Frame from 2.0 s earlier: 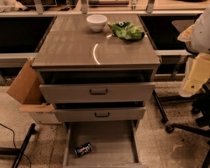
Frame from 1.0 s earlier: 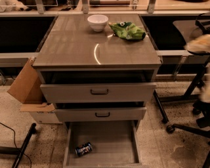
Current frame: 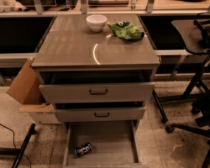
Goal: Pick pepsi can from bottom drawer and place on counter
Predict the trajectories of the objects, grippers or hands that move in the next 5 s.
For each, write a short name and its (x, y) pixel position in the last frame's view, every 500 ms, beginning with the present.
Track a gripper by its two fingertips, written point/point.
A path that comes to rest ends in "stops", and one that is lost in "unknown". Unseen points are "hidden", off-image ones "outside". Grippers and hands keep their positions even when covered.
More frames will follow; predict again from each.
robot gripper: outside outside (194, 77)/(209, 132) (182, 90)/(202, 145) (179, 94)/(200, 150) (158, 99)/(177, 150) (132, 110)/(145, 157) (118, 115)/(125, 160) (116, 116)/(122, 159) (106, 121)/(110, 159) (103, 122)/(106, 159)

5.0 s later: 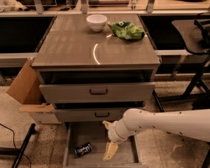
robot gripper: (103, 122)/(106, 159) (102, 122)/(105, 157) (102, 121)/(105, 154) (96, 124)/(101, 155) (89, 127)/(94, 157) (87, 128)/(93, 157) (84, 130)/(89, 159) (81, 133)/(86, 161) (79, 134)/(85, 162) (79, 136)/(85, 163) (81, 136)/(87, 162)

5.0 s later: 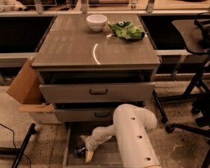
blue pepsi can: (83, 150) (83, 151) (82, 152) (84, 151) (90, 144) (97, 141) (99, 138) (99, 134) (99, 129) (100, 127) (104, 119)
robot gripper: (81, 136)/(87, 162) (82, 142)/(85, 159) (82, 145)/(84, 157) (84, 144)/(87, 156) (90, 138)/(93, 150) (97, 134)/(100, 147) (98, 132)/(102, 145) (98, 126)/(102, 140) (98, 120)/(103, 136) (98, 118)/(103, 134) (102, 110)/(107, 126)

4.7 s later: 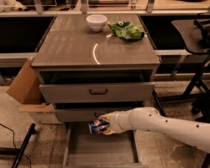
blue pepsi can: (100, 126) (106, 115) (112, 104) (113, 100) (114, 91) (114, 79) (112, 69) (108, 58) (103, 43) (99, 40) (97, 40)
robot gripper: (98, 118)/(103, 133) (104, 106)/(110, 123) (110, 95)/(115, 113) (111, 90)/(116, 108) (112, 81)/(116, 99) (112, 70)/(116, 89) (111, 60)/(113, 79) (107, 49)/(109, 68) (103, 33)/(105, 52) (99, 31)/(101, 49) (98, 31)/(99, 48)

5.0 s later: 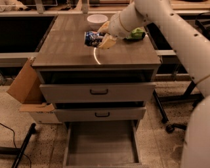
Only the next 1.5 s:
robot gripper: (98, 31)/(99, 48) (97, 29)/(97, 45) (96, 30)/(96, 45) (103, 19)/(101, 50)

